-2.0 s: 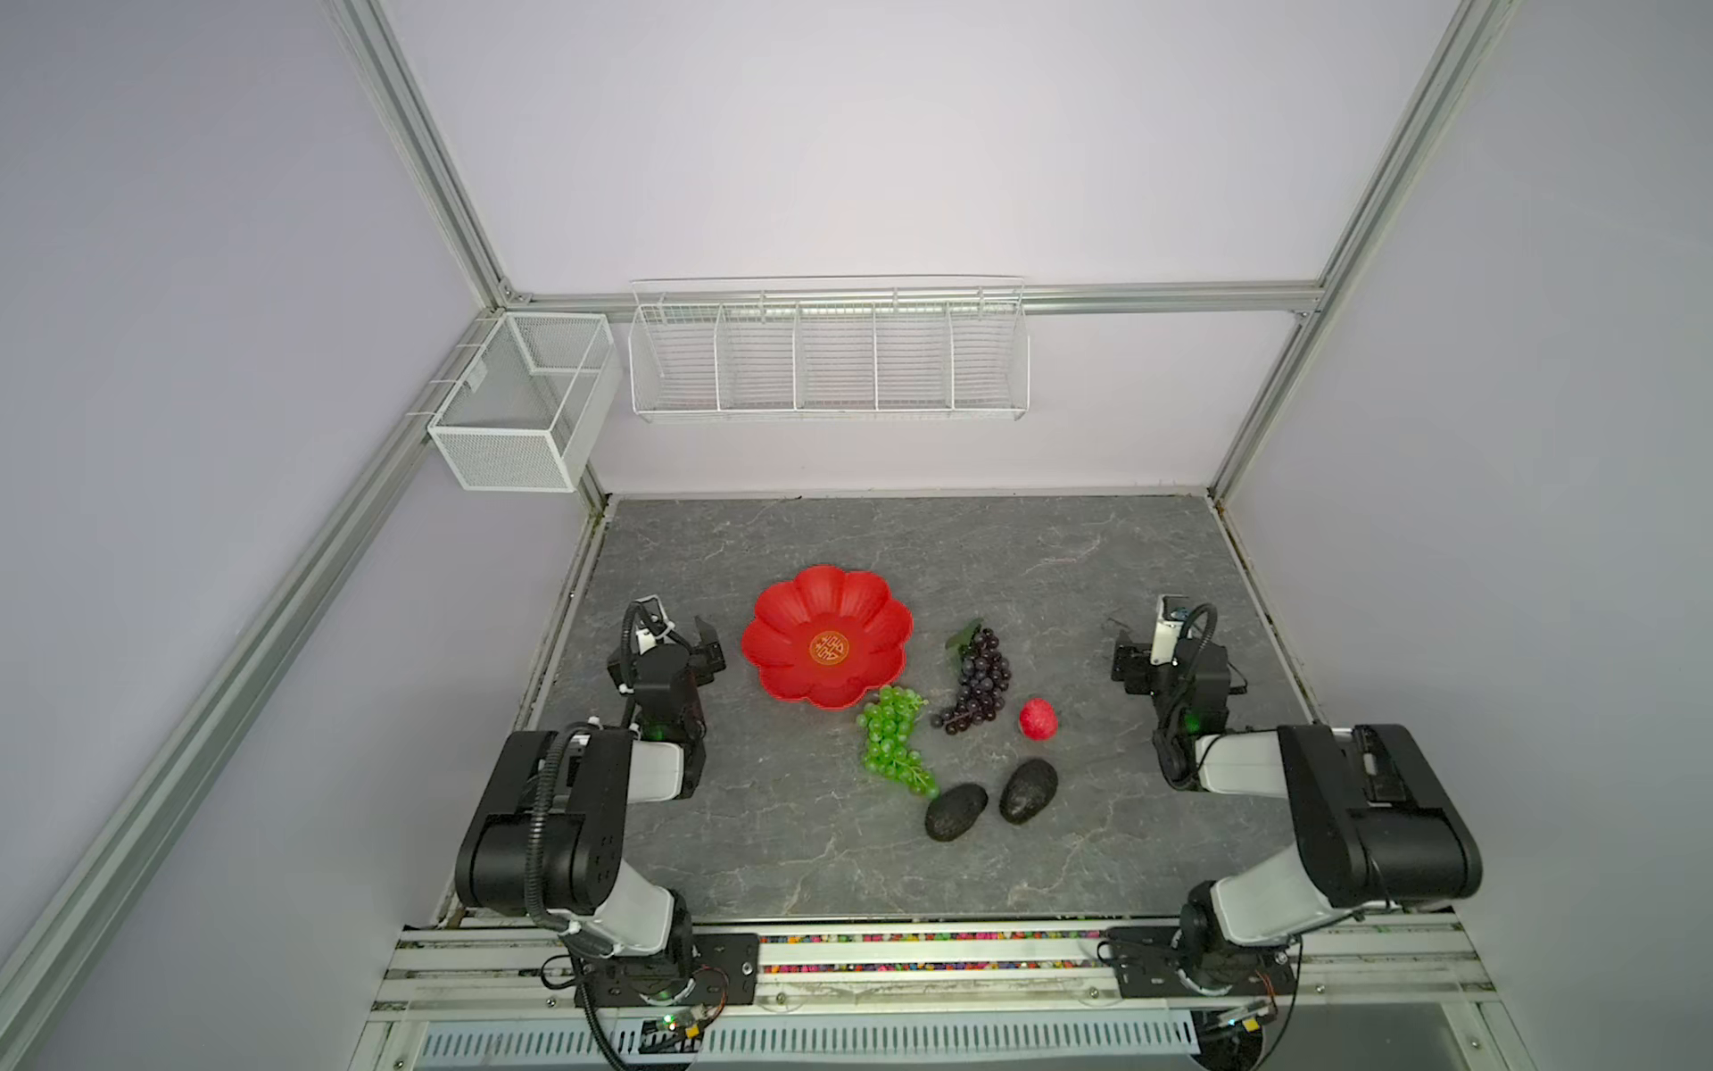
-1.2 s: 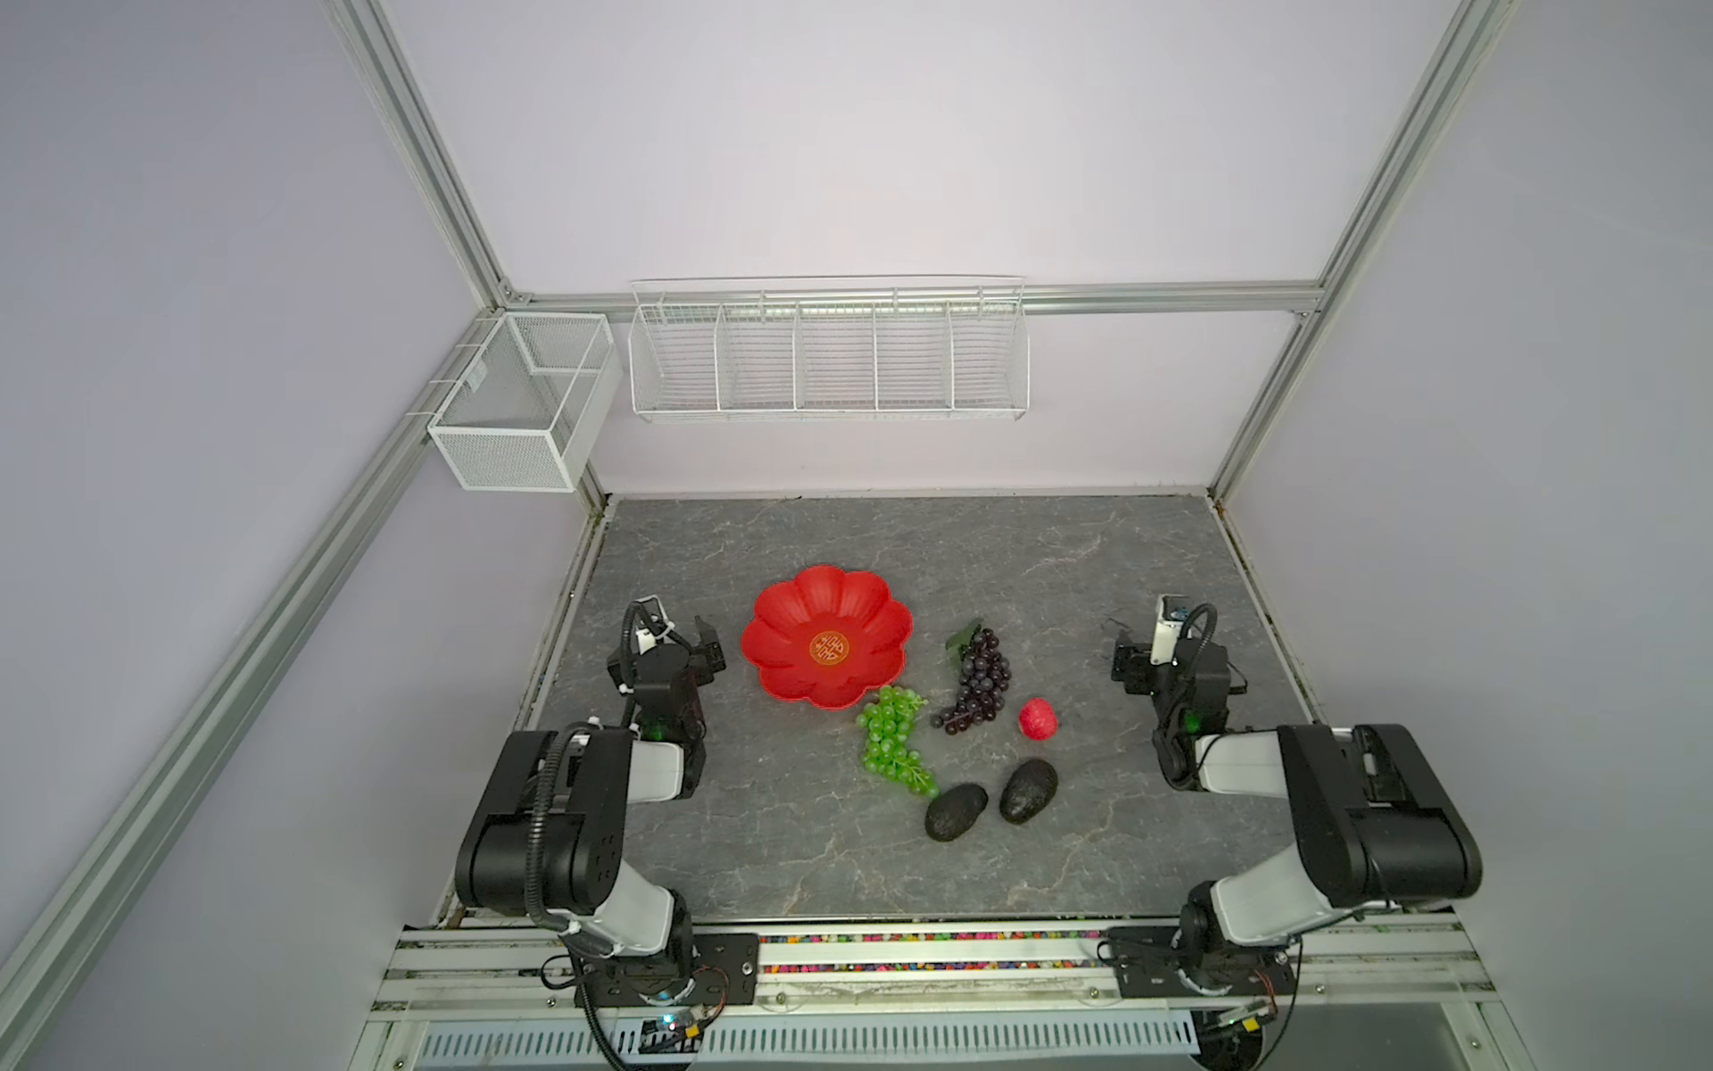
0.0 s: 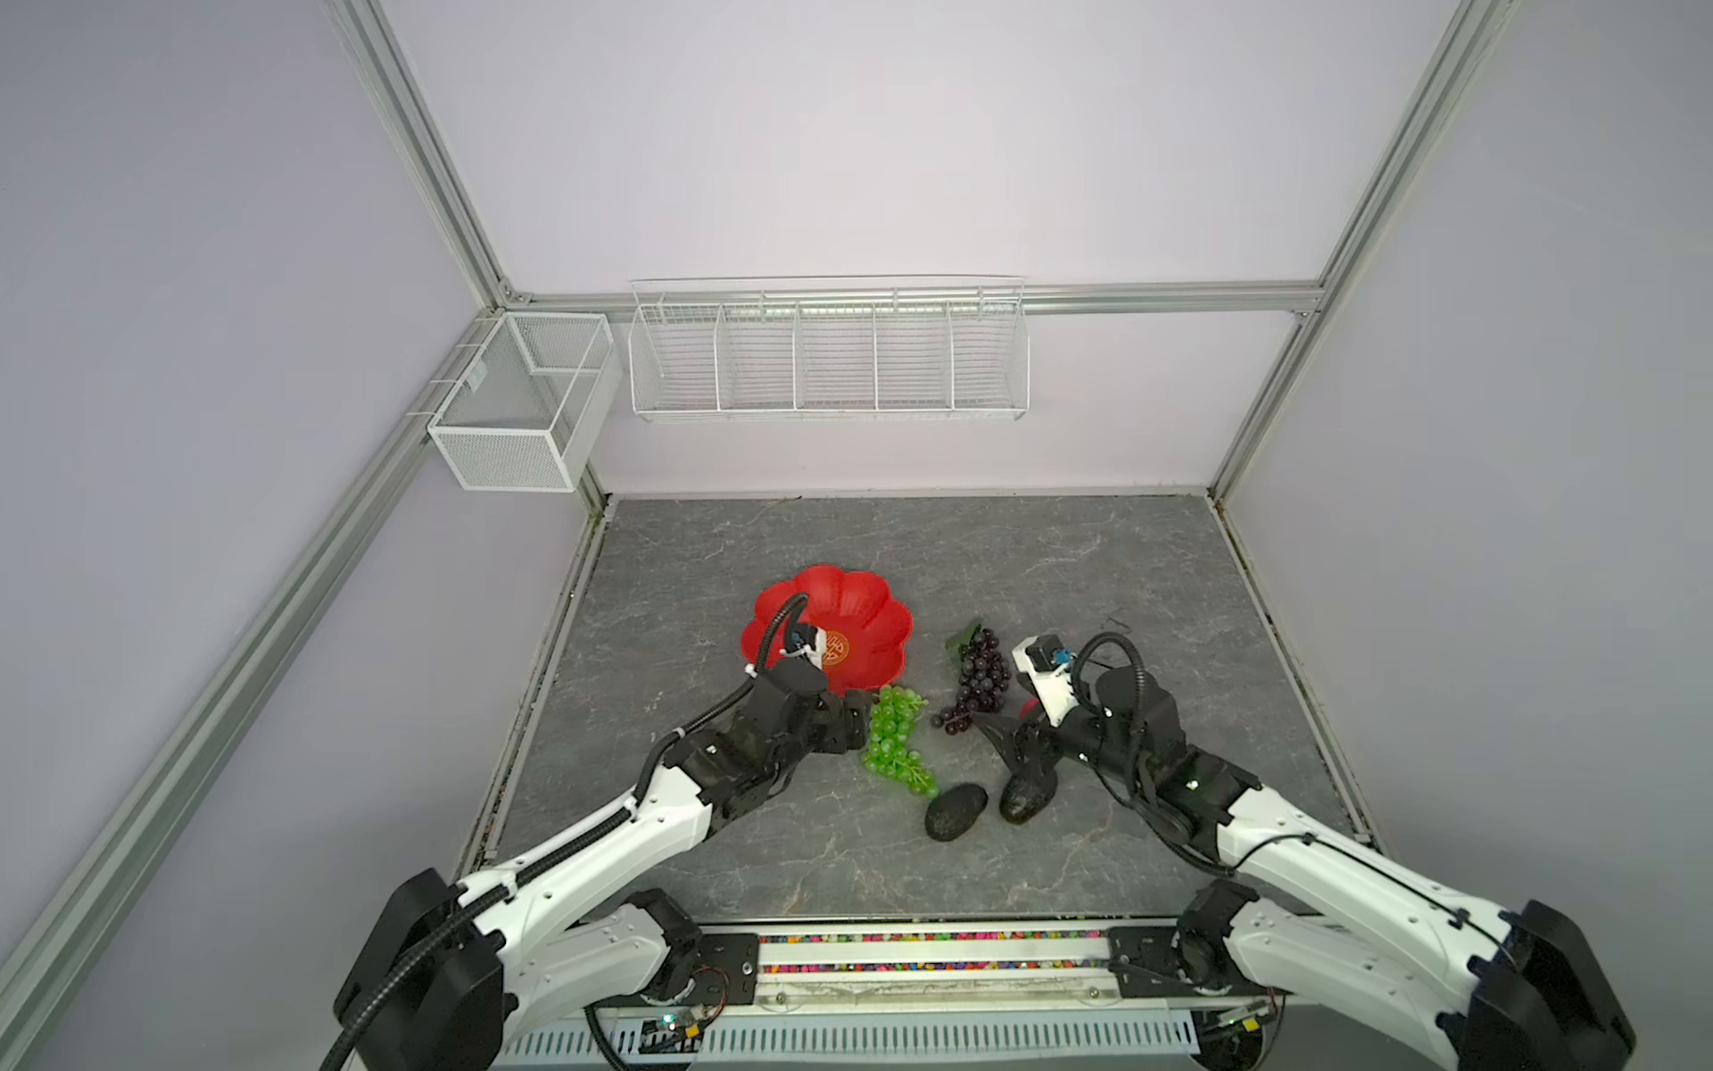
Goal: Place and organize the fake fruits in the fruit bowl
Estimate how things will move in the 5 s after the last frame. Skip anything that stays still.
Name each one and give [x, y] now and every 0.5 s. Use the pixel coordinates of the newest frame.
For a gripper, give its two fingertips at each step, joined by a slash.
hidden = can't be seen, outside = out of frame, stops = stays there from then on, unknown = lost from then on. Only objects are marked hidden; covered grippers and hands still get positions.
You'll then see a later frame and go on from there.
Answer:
green grape bunch: [897, 739] [897, 739] [905, 742] [912, 709] [848, 631] [816, 648] stops
robot's left gripper: [813, 696]/[867, 698] [842, 736]/[897, 739] [884, 730]/[906, 731] [898, 698]/[907, 698] [832, 611]/[841, 611] [806, 635]/[827, 636] [811, 620]/[853, 624] [941, 677]/[982, 691] [959, 675]/[1003, 689] [963, 670]/[1004, 684] [974, 670]/[992, 676]
robot's right gripper: [975, 714]/[1016, 678] [957, 737]/[987, 691] [955, 736]/[986, 691] [957, 729]/[990, 685] [955, 728]/[988, 683] [951, 728]/[983, 685] [960, 714]/[995, 675] [1008, 673]/[1049, 658] [1020, 673]/[1062, 660] stops

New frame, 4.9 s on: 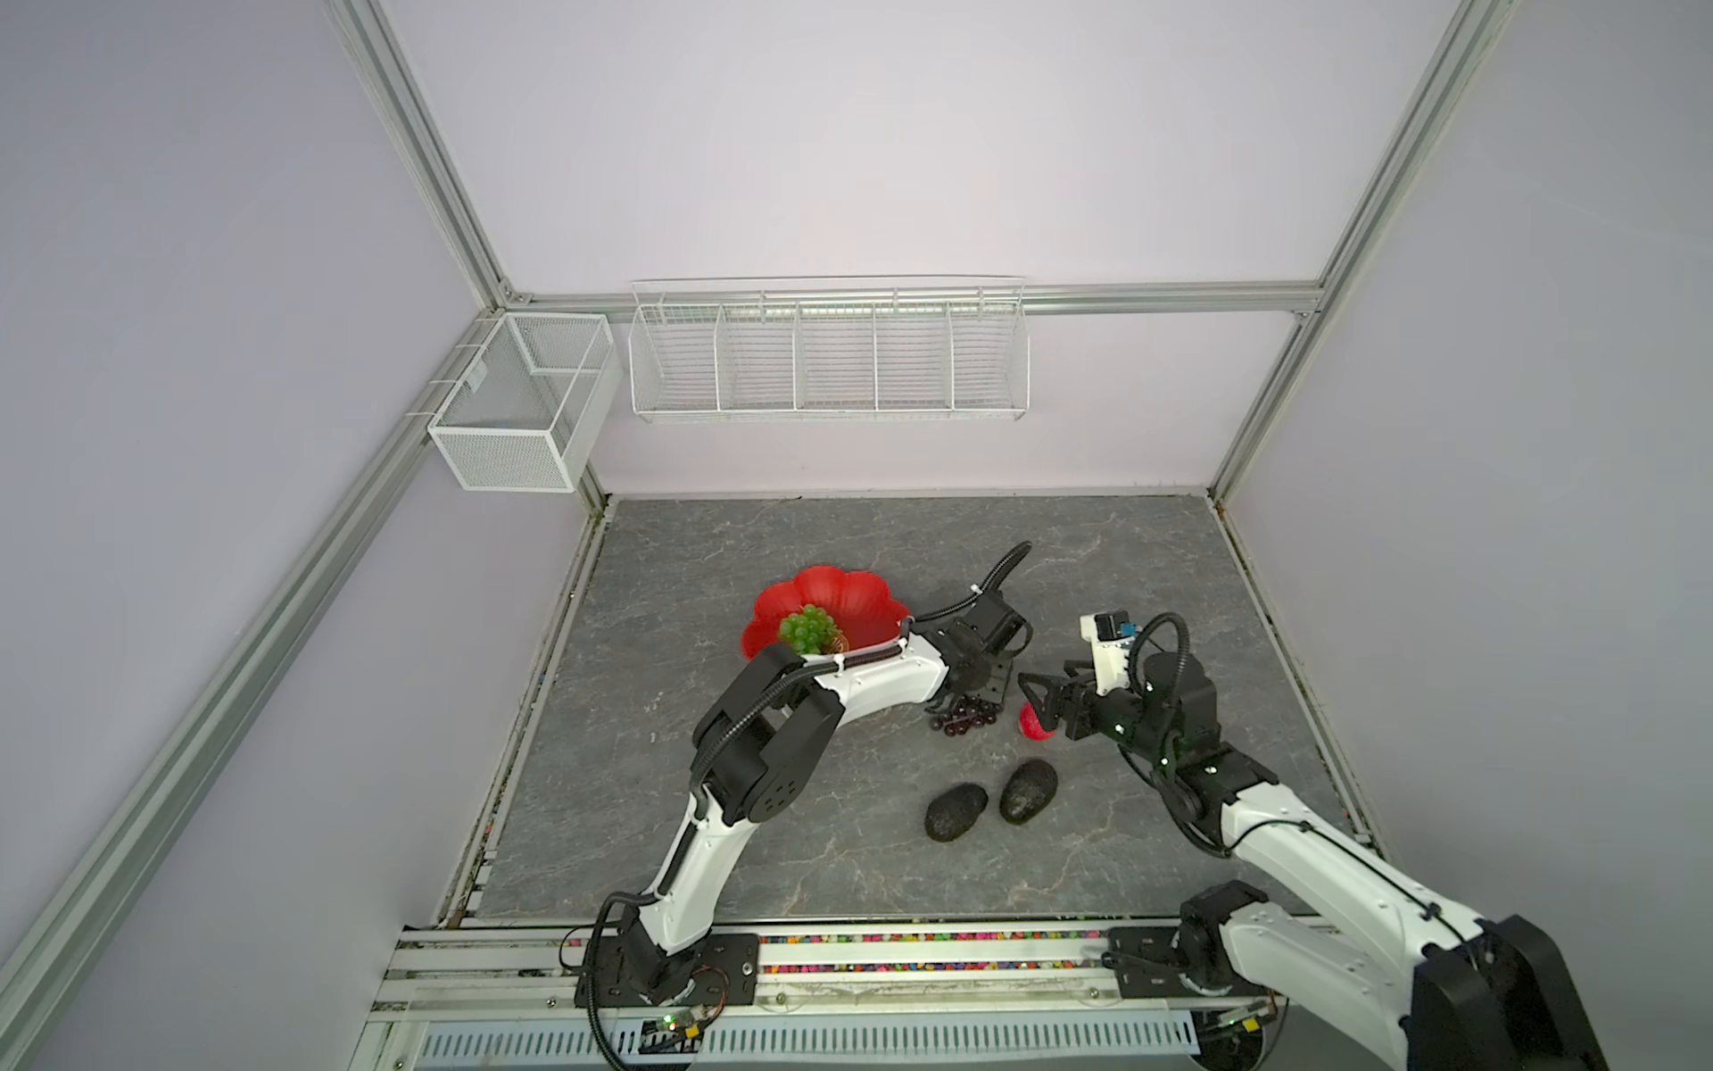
dark purple grape bunch: [974, 683] [961, 669] [897, 641] [857, 630] stops
dark avocado: [956, 811] [956, 811] [956, 811] [956, 811] [956, 811] [956, 811] [956, 811] [956, 811] [953, 804] [911, 713] [840, 664]
robot's left gripper: [974, 670]/[995, 677] [955, 653]/[970, 657] [904, 604]/[919, 606] [838, 610]/[855, 611] [842, 614]/[861, 617] [830, 612]/[869, 618] [885, 742]/[929, 772] [929, 775]/[968, 815] [933, 791]/[963, 822] [904, 714]/[932, 733] [810, 645]/[841, 650]
robot's right gripper: [1021, 674]/[1063, 662] [1021, 675]/[1063, 662] [994, 692]/[1028, 666] [985, 702]/[1018, 672] [984, 704]/[1017, 672] [983, 705]/[1016, 674] [995, 723]/[1027, 691] [1017, 757]/[1048, 724] [1015, 759]/[1047, 727] [1001, 739]/[1033, 711] [943, 696]/[975, 678]

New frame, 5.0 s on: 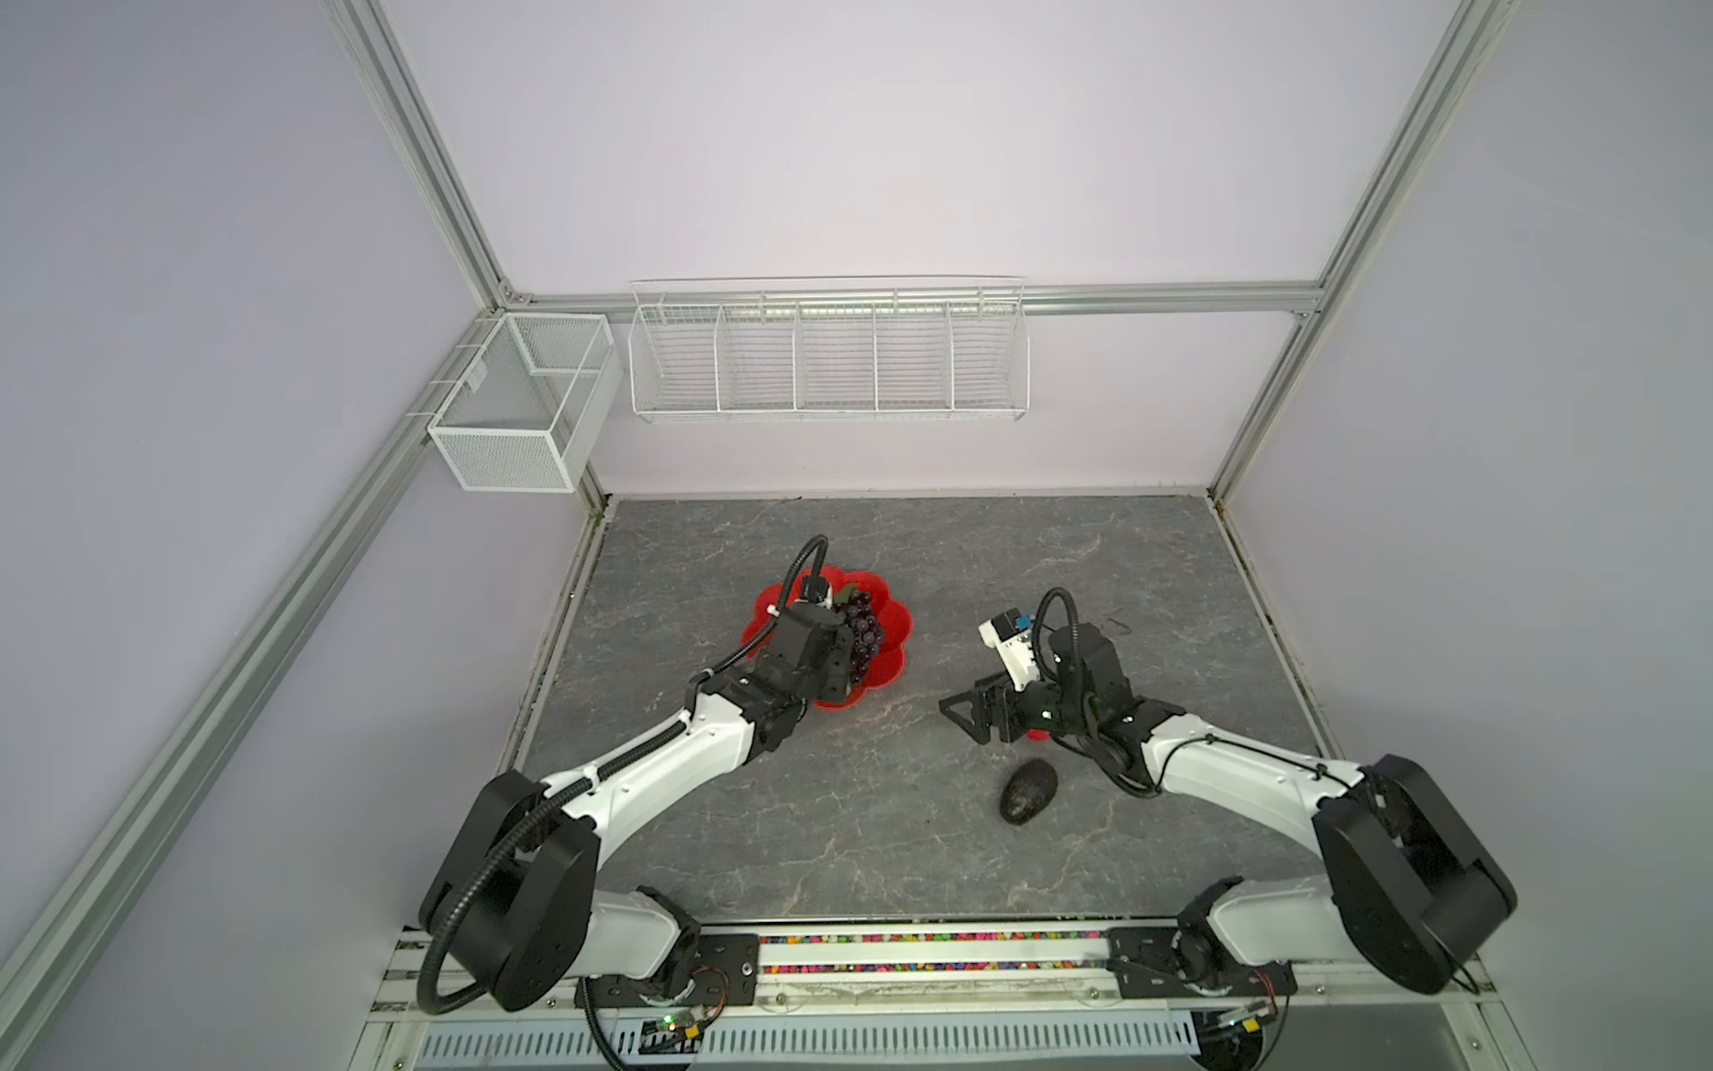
robot's left gripper: [808, 648]/[839, 653] [811, 664]/[841, 668] [809, 644]/[854, 649] [892, 666]/[936, 683] [988, 761]/[1025, 796] [1010, 769]/[1047, 806] [1006, 766]/[1034, 793] [896, 660]/[930, 675] [770, 649]/[804, 650] [764, 650]/[804, 652] [795, 631]/[842, 638]
robot's right gripper: [941, 702]/[973, 682] [932, 725]/[961, 687] [937, 720]/[967, 680] [969, 734]/[1003, 697] [1046, 784]/[1081, 752] [1047, 794]/[1083, 765] [1046, 794]/[1082, 766] [999, 747]/[1040, 725] [959, 731]/[994, 700] [958, 730]/[992, 697] [971, 718]/[1007, 689]

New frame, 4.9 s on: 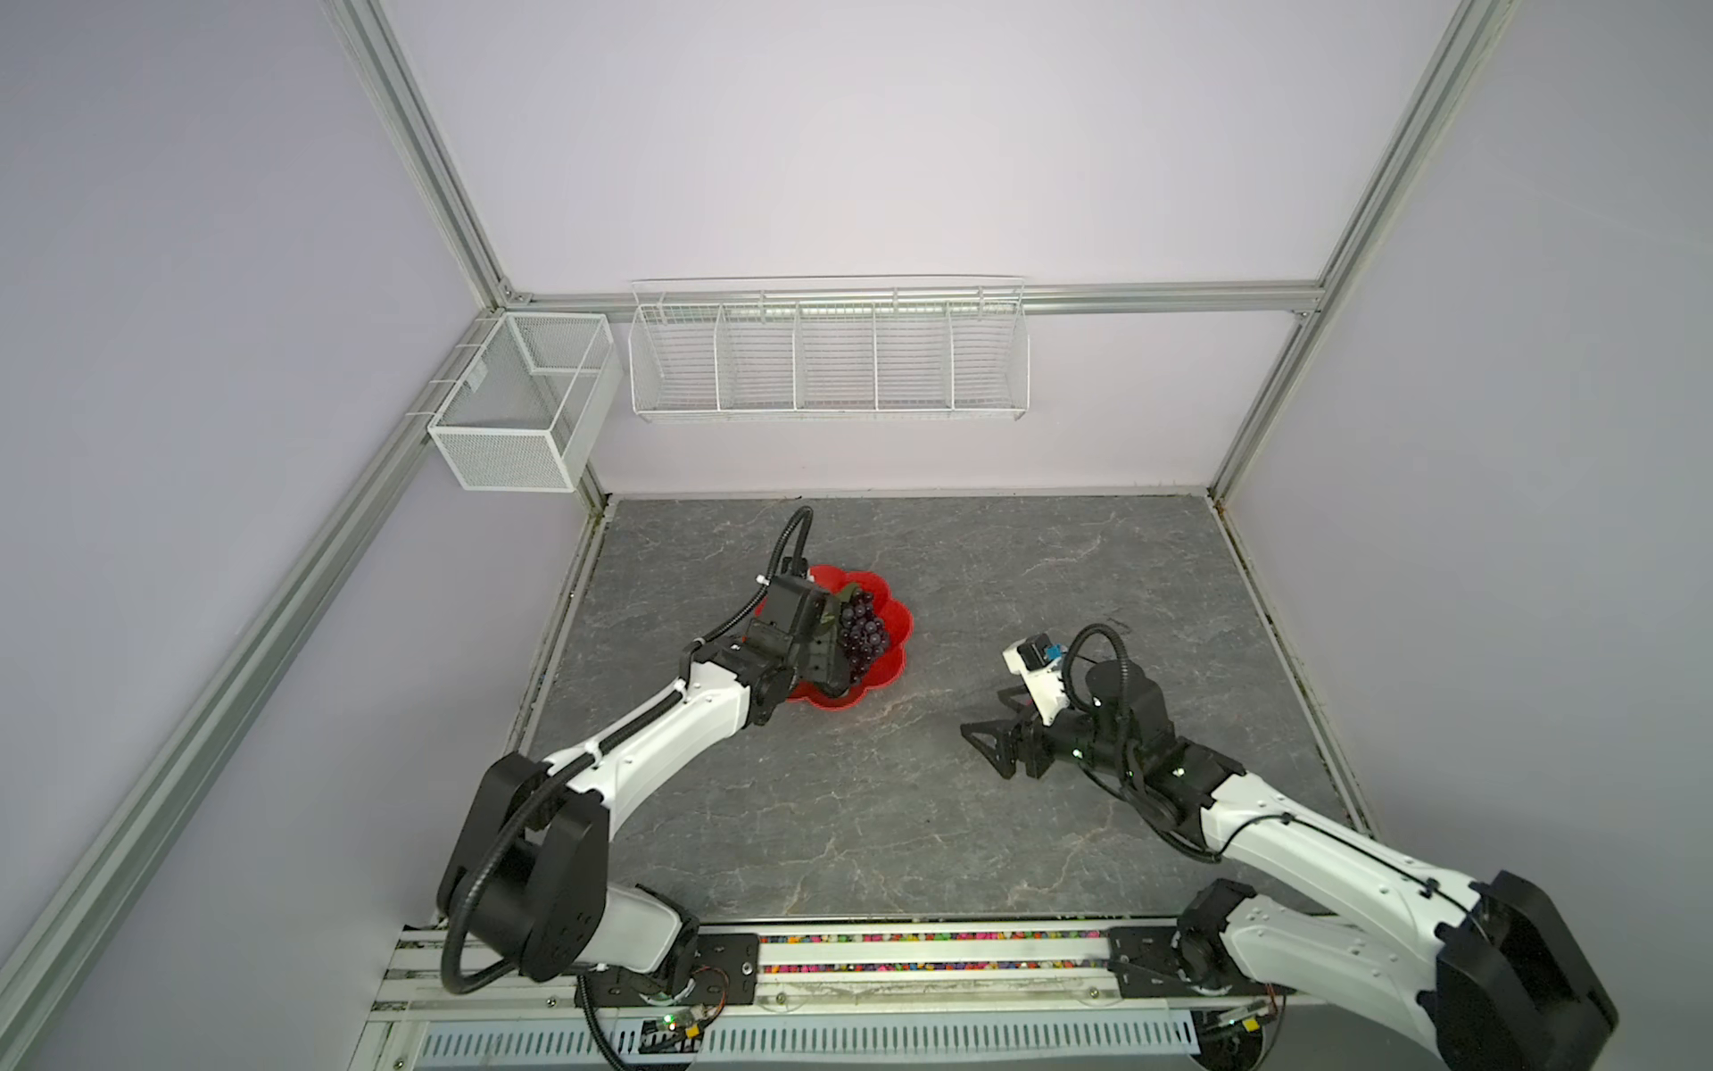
small red apple: hidden [1038, 718] hidden hidden hidden [996, 667] hidden hidden hidden [827, 616] [827, 616]
robot's left gripper: [776, 637]/[823, 641] [963, 679]/[1005, 702] [1017, 695]/[1058, 720] [1018, 707]/[1058, 731] [1017, 708]/[1046, 725] [914, 618]/[945, 626] [807, 616]/[839, 619] [797, 614]/[839, 619] [785, 597]/[833, 599] [667, 630]/[739, 616] [566, 724]/[634, 679]
robot's right gripper: [963, 726]/[997, 694] [1045, 691]/[1088, 684] [1061, 715]/[1103, 709] [1060, 716]/[1102, 710] [1059, 717]/[1101, 712] [1020, 709]/[1057, 701] [957, 708]/[991, 687] [956, 704]/[990, 681] [956, 702]/[990, 679] [1043, 664]/[1091, 657] [1174, 665]/[1242, 685]

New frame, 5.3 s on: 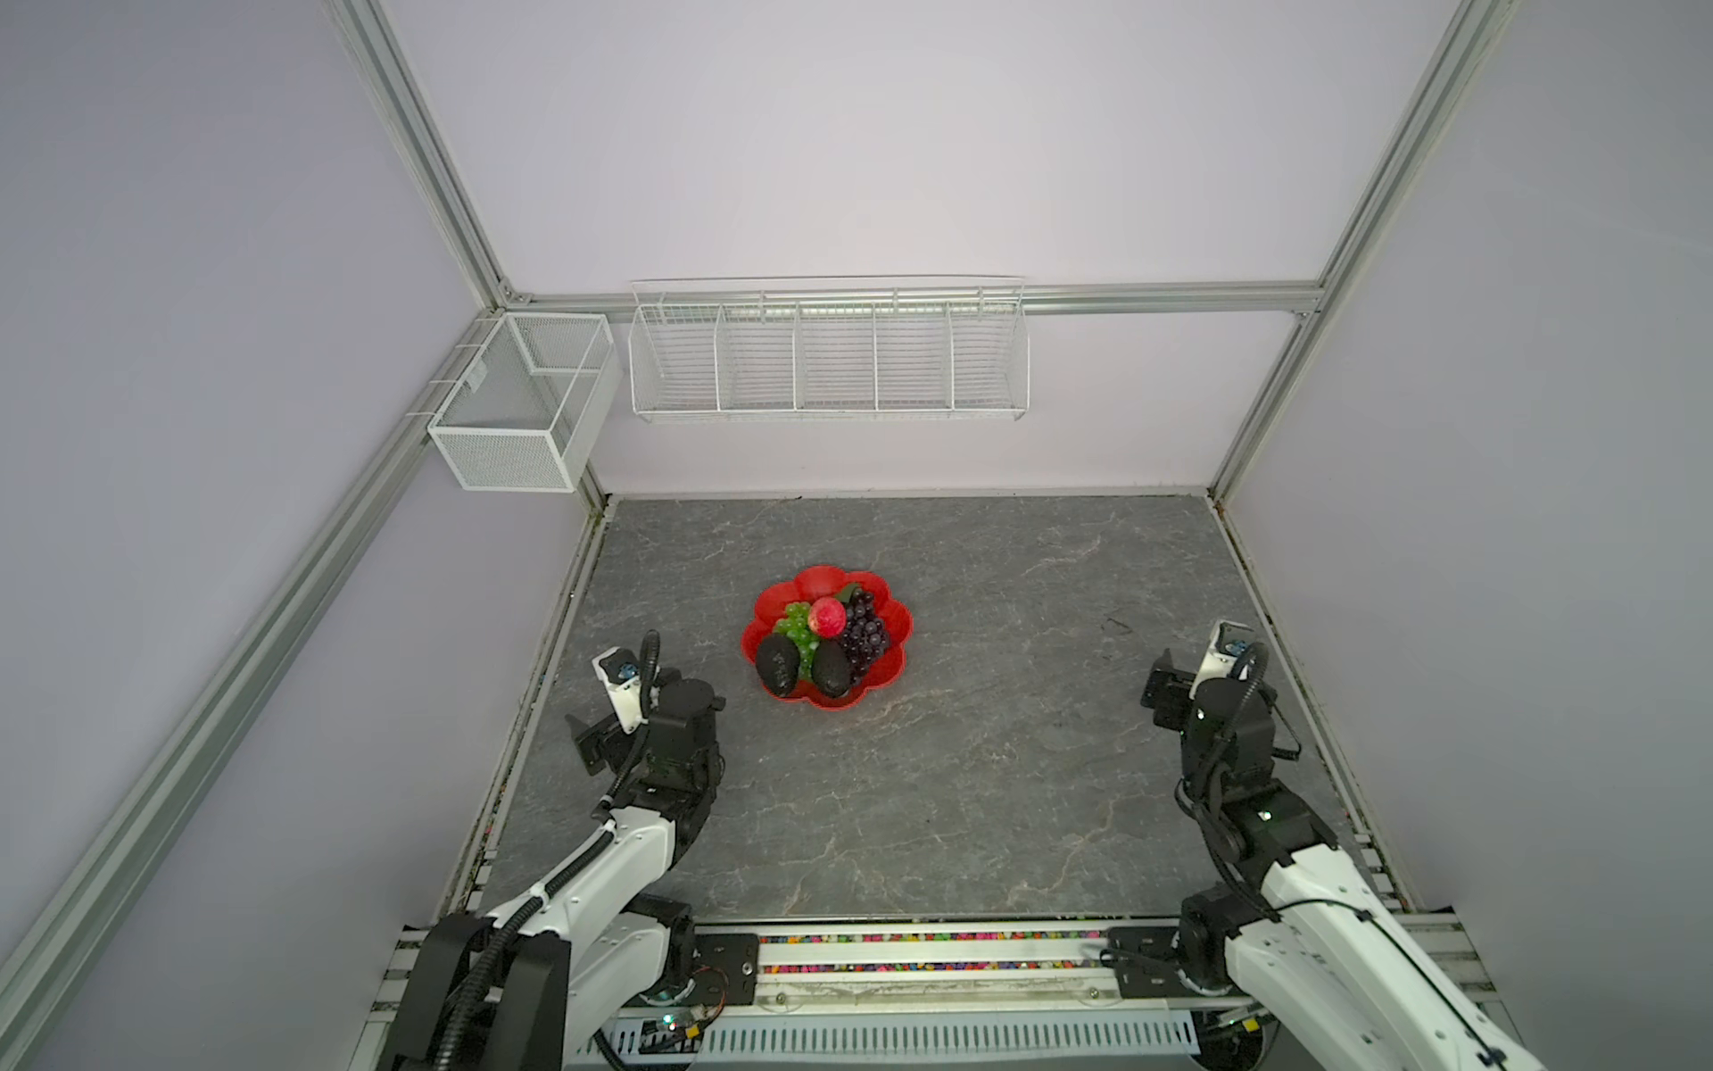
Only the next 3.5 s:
robot's left gripper: [570, 716]/[636, 675] [577, 686]/[644, 647] [610, 660]/[675, 630] [618, 646]/[684, 622] stops
robot's right gripper: [1170, 650]/[1238, 669] [1152, 605]/[1219, 616] [1134, 635]/[1193, 642] [1125, 632]/[1182, 636] [1113, 634]/[1169, 634] stops

